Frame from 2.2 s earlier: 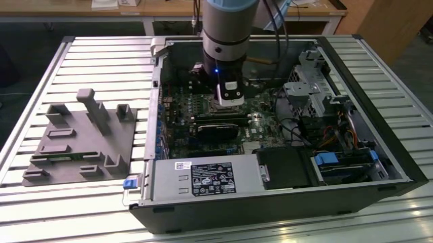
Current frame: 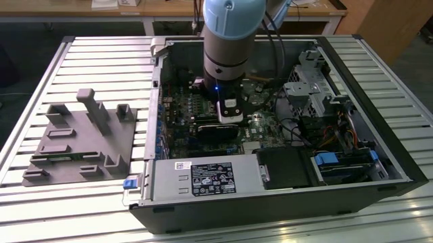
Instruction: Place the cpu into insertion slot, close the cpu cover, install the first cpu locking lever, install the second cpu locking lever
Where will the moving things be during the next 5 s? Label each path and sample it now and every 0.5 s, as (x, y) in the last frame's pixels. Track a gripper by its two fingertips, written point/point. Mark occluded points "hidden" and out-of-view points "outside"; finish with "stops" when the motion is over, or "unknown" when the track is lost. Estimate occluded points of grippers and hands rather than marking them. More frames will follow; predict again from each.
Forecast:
gripper: (218, 113)/(218, 113) (217, 115)/(217, 115) (215, 116)/(215, 116) (215, 117)/(214, 117) (214, 117)/(214, 117) (213, 117)/(213, 117) stops

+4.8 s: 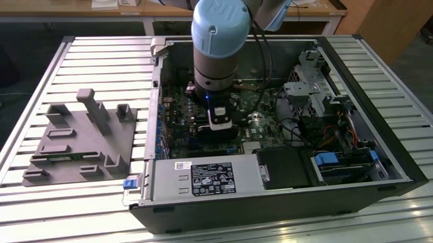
gripper: (210, 116)/(210, 116) (210, 116)/(210, 116) (210, 117)/(209, 116) (209, 117)/(209, 117) (209, 116)/(209, 116) (210, 112)/(210, 112) (210, 110)/(210, 110) (212, 113)/(212, 113) (214, 113)/(214, 113) (217, 110)/(216, 110) (219, 108)/(219, 108)

